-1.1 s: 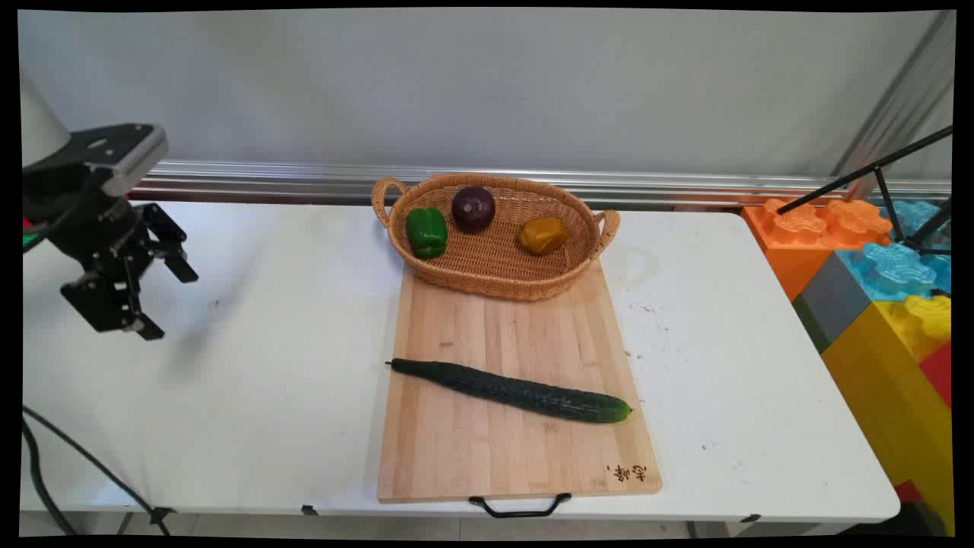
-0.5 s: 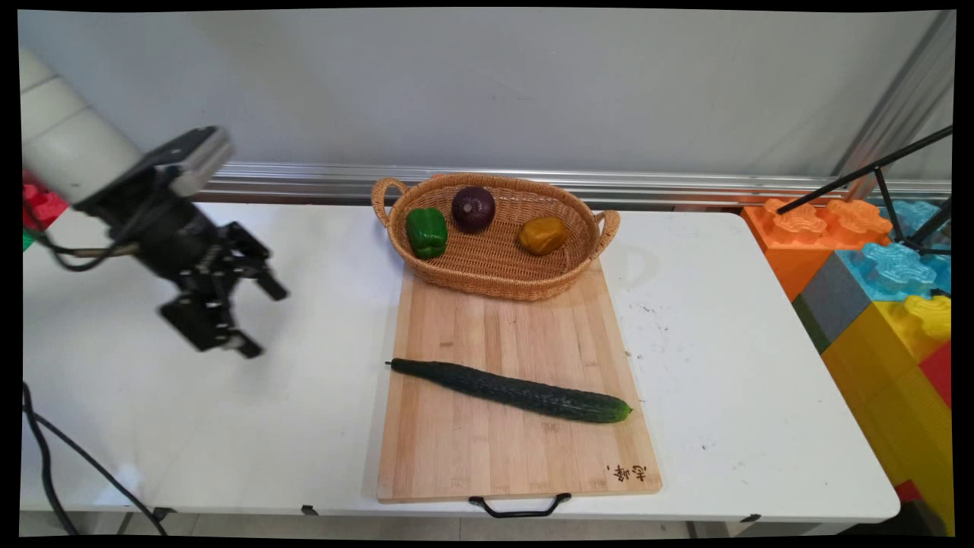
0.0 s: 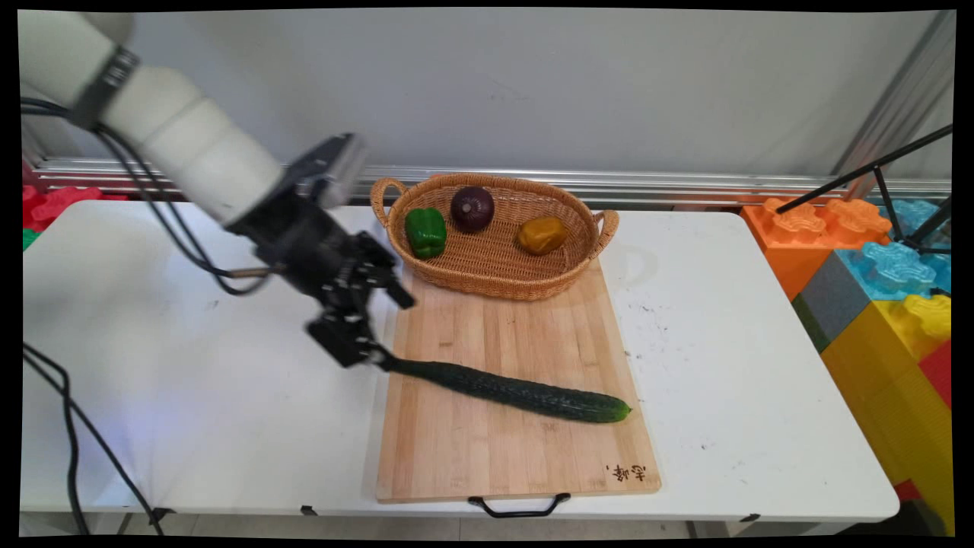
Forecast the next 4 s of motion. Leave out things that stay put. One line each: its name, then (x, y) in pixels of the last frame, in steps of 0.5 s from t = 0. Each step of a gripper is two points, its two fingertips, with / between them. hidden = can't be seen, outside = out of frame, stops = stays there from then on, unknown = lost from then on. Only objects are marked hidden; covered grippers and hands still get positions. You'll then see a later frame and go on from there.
long green cucumber: (514, 393) (514, 393) (514, 393) (514, 392) (516, 387) (547, 352) (576, 261) (561, 222) (545, 234)
black robot gripper: (409, 303)/(388, 362) (477, 320)/(451, 383) (489, 339)/(474, 400) (493, 347)/(482, 404) (495, 367)/(490, 393) (525, 335)/(520, 363) (548, 247)/(547, 273) (537, 214)/(539, 237) (516, 231)/(521, 253)

